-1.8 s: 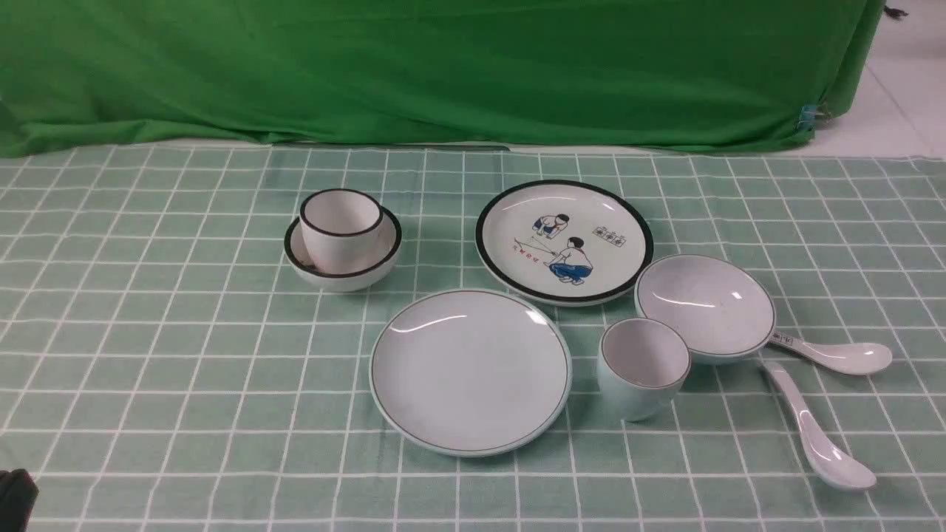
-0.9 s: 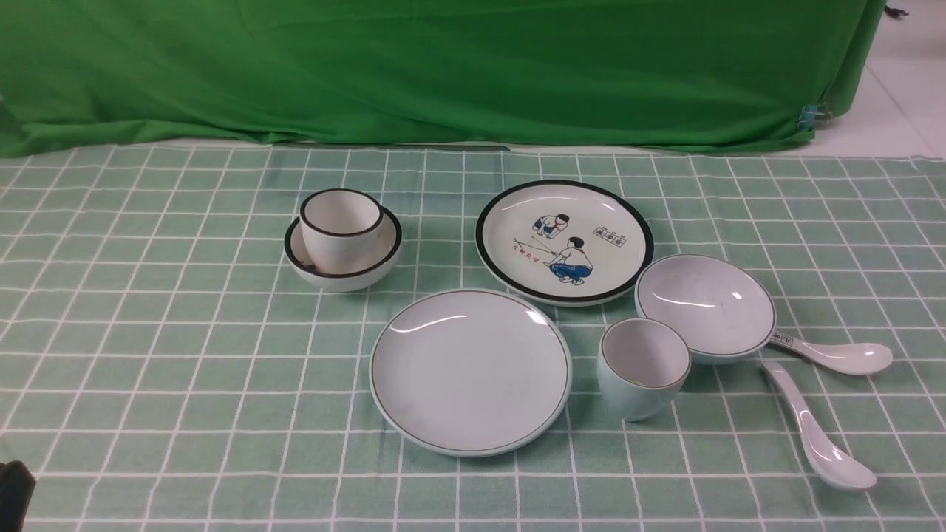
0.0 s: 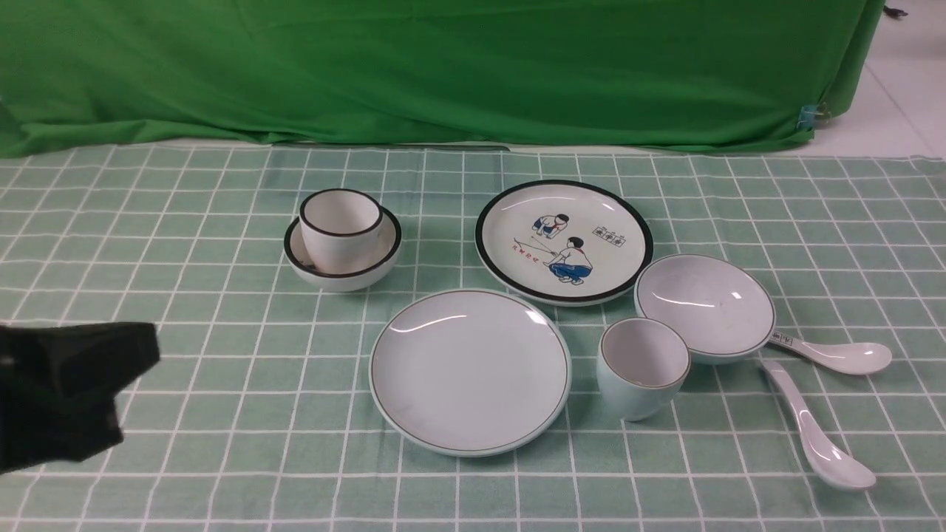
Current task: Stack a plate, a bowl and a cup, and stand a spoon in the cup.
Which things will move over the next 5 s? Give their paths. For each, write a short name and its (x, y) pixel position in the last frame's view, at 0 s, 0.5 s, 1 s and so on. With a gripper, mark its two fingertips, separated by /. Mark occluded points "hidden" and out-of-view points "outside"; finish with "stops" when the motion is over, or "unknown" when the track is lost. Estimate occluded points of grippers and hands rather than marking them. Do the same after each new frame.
pale blue bowl: (705, 309) (705, 309) (705, 309) (705, 309) (705, 309) (705, 309) (726, 294) (721, 262) (542, 260) (483, 346) (475, 352)
robot's left gripper: (152, 349)/(155, 349) (287, 398)/(289, 399) (287, 387)/(289, 389) (234, 435)/(236, 438) (185, 463)/(187, 466) stops
robot's right gripper: outside outside outside (786, 383)/(797, 358) (737, 394)/(738, 341) (719, 381)/(715, 328) (711, 358)/(710, 346) (745, 275)/(746, 265) (522, 318)/(525, 306) (461, 395)/(462, 383) (456, 403)/(457, 390)

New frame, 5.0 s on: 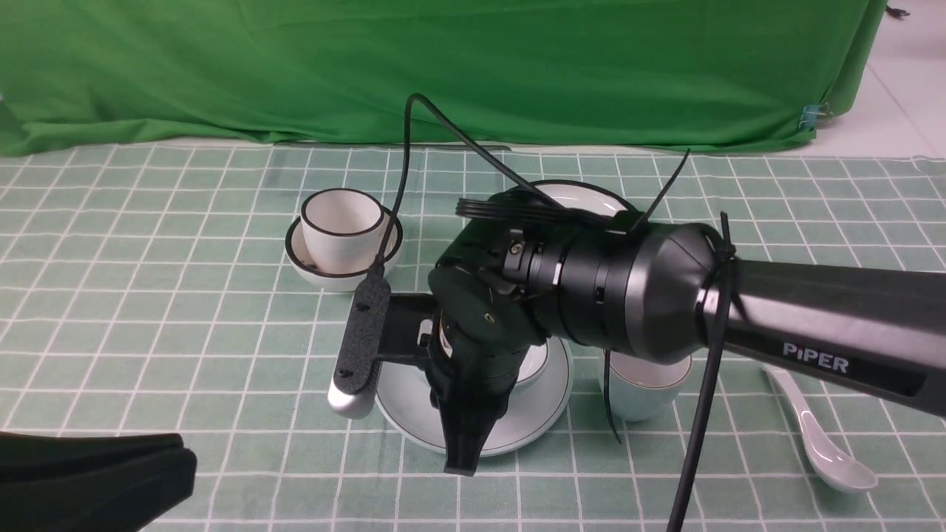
pale blue cup: (643, 368) (643, 368) (643, 368) (643, 368) (623, 351) (574, 307) (530, 293) (494, 322) (481, 335) (477, 339) (473, 343)
robot's left gripper: (180, 464)/(183, 467) (181, 471)/(183, 474) (186, 477)/(188, 480) (193, 479)/(194, 483) (194, 487)/(196, 490) stops
robot's right gripper: (456, 403)/(457, 390) (456, 423)/(463, 384) (577, 336)/(599, 276) (594, 363)/(627, 314) (590, 397)/(618, 350) (608, 385)/(613, 378) (476, 323)/(481, 315) (460, 347)/(465, 339) (452, 356)/(458, 348) (454, 348)/(482, 309) (739, 339)/(767, 320)

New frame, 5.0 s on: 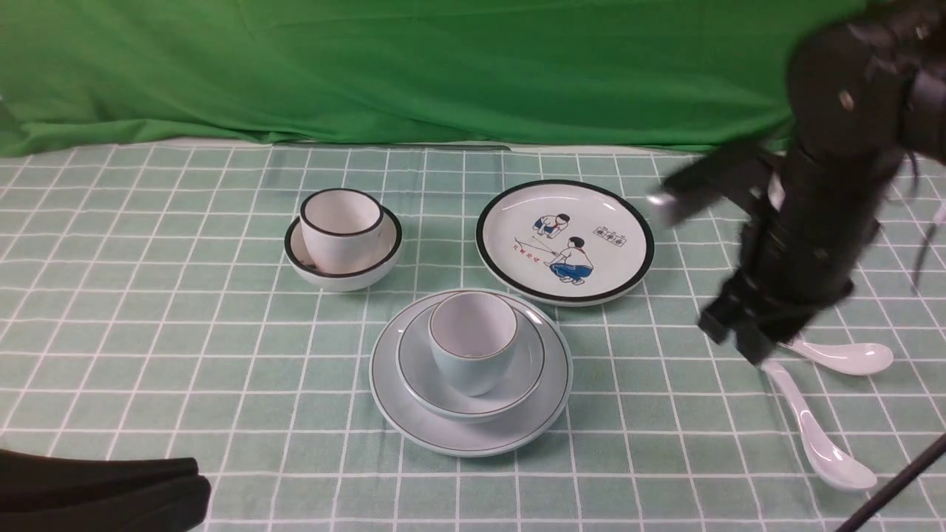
plain white spoon: (819, 429) (822, 430) (782, 405) (677, 338) (573, 272) (494, 249) (467, 283) (461, 299) stops
robot's left gripper: (193, 489)/(195, 492) (191, 486)/(193, 489) (191, 492)/(193, 496) (191, 496)/(193, 500) (191, 496)/(193, 500) (191, 496)/(193, 500) (191, 493)/(192, 497) (177, 456)/(179, 459) outside (154, 531)/outside outside
robot's right gripper: (739, 339)/(767, 320) (756, 383)/(793, 371) (763, 395)/(800, 384) (774, 394)/(790, 388) (602, 171)/(621, 164) (463, 189)/(481, 180) (449, 264)/(466, 253) (447, 233)/(490, 207) (755, 303)/(763, 298) (912, 367)/(920, 362) outside

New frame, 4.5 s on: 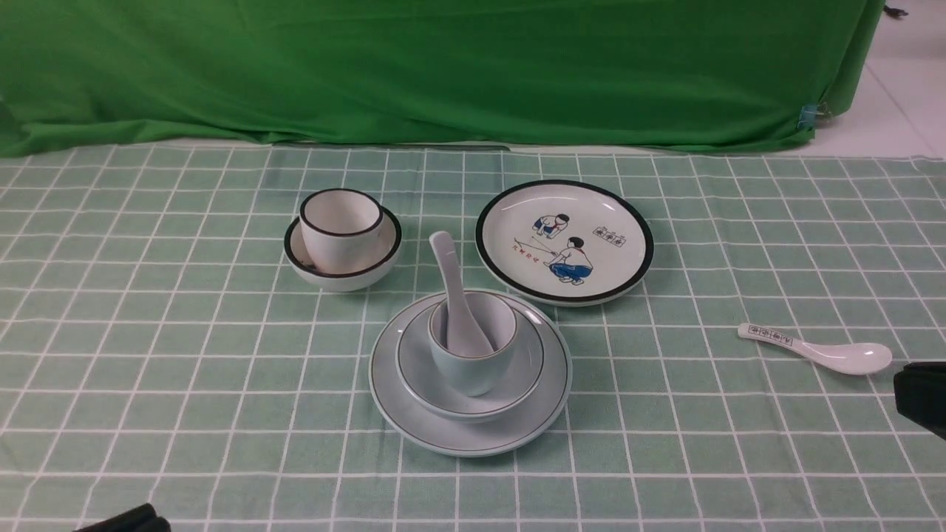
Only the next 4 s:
robot's left gripper: (154, 531)/outside outside outside outside outside (81, 437)/(84, 438) (45, 502)/(48, 502) stops
robot's right gripper: (912, 367)/(920, 362) outside outside outside outside outside stops

